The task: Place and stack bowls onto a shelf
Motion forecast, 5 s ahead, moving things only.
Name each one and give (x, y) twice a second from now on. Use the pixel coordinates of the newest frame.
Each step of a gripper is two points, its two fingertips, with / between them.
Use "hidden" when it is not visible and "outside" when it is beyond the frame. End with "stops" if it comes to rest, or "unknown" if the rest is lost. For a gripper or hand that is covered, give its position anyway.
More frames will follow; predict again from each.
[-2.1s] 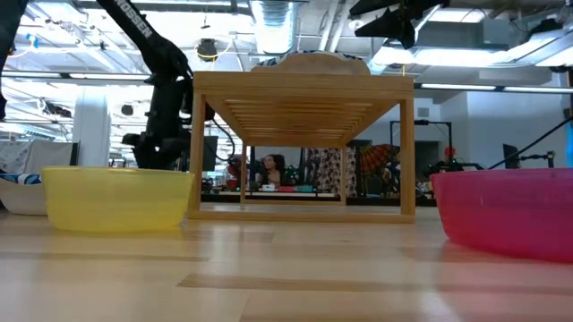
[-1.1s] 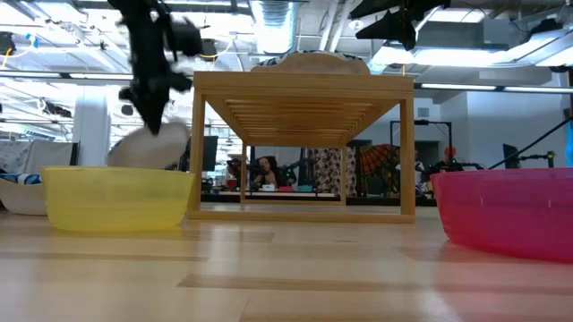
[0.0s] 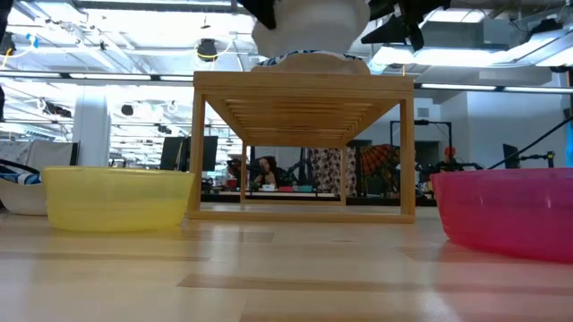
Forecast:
blue-patterned paper bowl: (311, 24) (312, 30) (308, 37) (310, 47) (309, 49) (310, 49) (312, 59) (314, 63) stops
robot's left gripper: (272, 28)/(272, 28) (270, 34)/(270, 34) (272, 41)/(271, 41) (280, 38)/(271, 39) (270, 6)/outside outside (275, 31)/(275, 31) outside outside stops
robot's right gripper: (352, 25)/(362, 42) (358, 18)/(369, 34) outside/(384, 14) outside/(382, 17) (374, 5)/(383, 23) (375, 6)/(384, 23) (375, 7)/(384, 25) (375, 6)/(384, 25) outside/(381, 20) (486, 19)/(491, 59) (532, 162)/(548, 185)

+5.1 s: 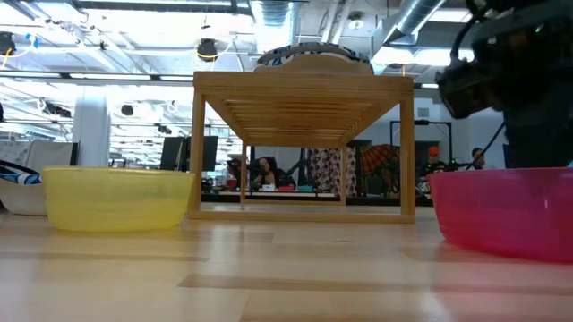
pink plastic bowl: (524, 214) (525, 183) (534, 29) hidden (316, 27) hidden hidden hidden hidden hidden hidden
robot's right gripper: (521, 168)/(536, 193) (523, 198)/(532, 211) (543, 69)/(543, 70) outside (328, 66)/(328, 66) (324, 86)/(324, 86) (317, 83)/(318, 84) (315, 101)/(316, 102) (314, 99)/(320, 103) (330, 73)/(340, 82) (345, 11)/(348, 24)

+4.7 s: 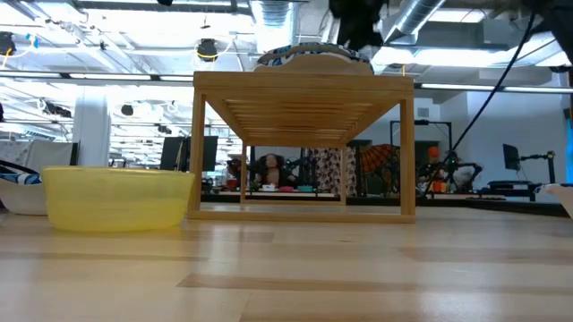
blue-patterned paper bowl: (43, 194) (43, 194) (43, 194) (43, 194) (43, 194) (43, 194) (42, 194) (66, 102) (167, 56) (286, 27) (311, 31)
robot's left gripper: outside outside outside outside (65, 93)/(45, 74) (46, 163)/(18, 161) (34, 192)/(11, 196) (21, 78)/(20, 78) outside (273, 5)/(273, 5) (287, 40)/(286, 41)
robot's right gripper: (339, 51)/(346, 62) (356, 3)/(359, 18) outside/(377, 21) outside/(377, 20) (378, 4)/(379, 26) (379, 11)/(381, 32) (379, 12)/(381, 33) (378, 13)/(381, 34) (372, 3)/(375, 24) outside/(365, 5) outside

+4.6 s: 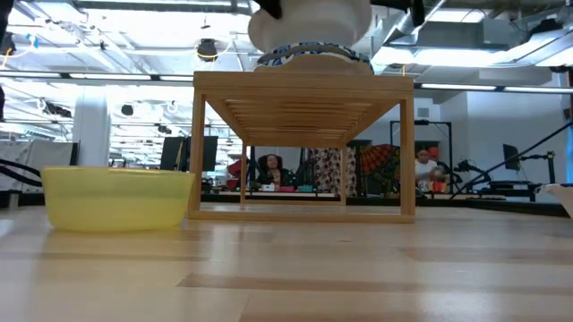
blue-patterned paper bowl: (310, 21) (311, 34) (313, 47) (314, 59) stops
robot's left gripper: (277, 18)/(277, 18) (290, 39)/(288, 40) (288, 16)/(279, 15) outside outside (149, 61)/(153, 43) (108, 153)/(119, 141) (84, 198)/(94, 192) (73, 37)/(73, 36) outside (281, 36)/(281, 36)
robot's right gripper: outside/(364, 1) outside outside outside outside outside outside/(365, 6) outside/(365, 9) outside/(366, 9) outside/(364, 3) outside

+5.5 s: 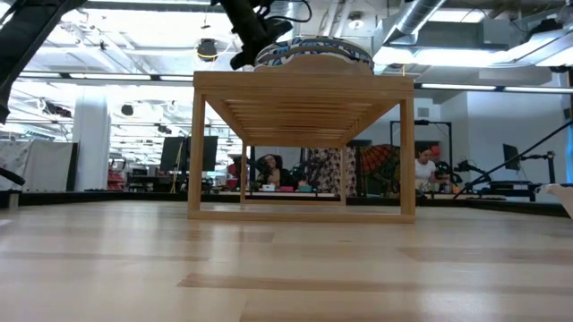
blue-patterned paper bowl: (566, 198) (566, 198) (566, 198) (566, 198) (566, 198) (566, 198) (566, 198) (564, 189) (555, 154) hidden (314, 22)
robot's left gripper: (278, 79)/(278, 79) (280, 86)/(284, 84) (284, 24)/(290, 10) outside outside outside outside outside outside outside outside
robot's right gripper: outside outside outside outside outside outside/(492, 16) outside outside outside outside (328, 13)/(328, 13)

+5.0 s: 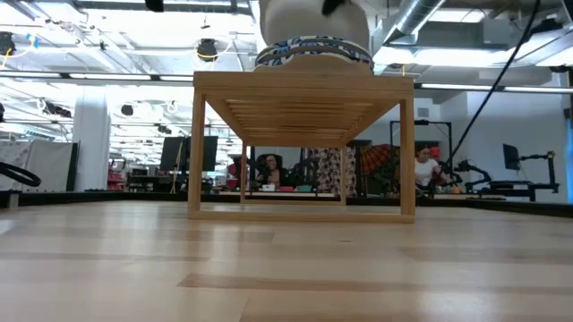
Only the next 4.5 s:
blue-patterned paper bowl: (314, 22) (316, 35) (316, 37) (315, 39) (315, 39) (315, 40) (318, 52) (319, 56) stops
robot's right gripper: (328, 13)/(328, 13) (341, 32)/(336, 36) (366, 33)/(348, 40) outside outside (271, 6)/(271, 6) (281, 1)/(281, 2) (362, 7)/(362, 8) (387, 8)/(387, 9) (383, 21)/(383, 22)

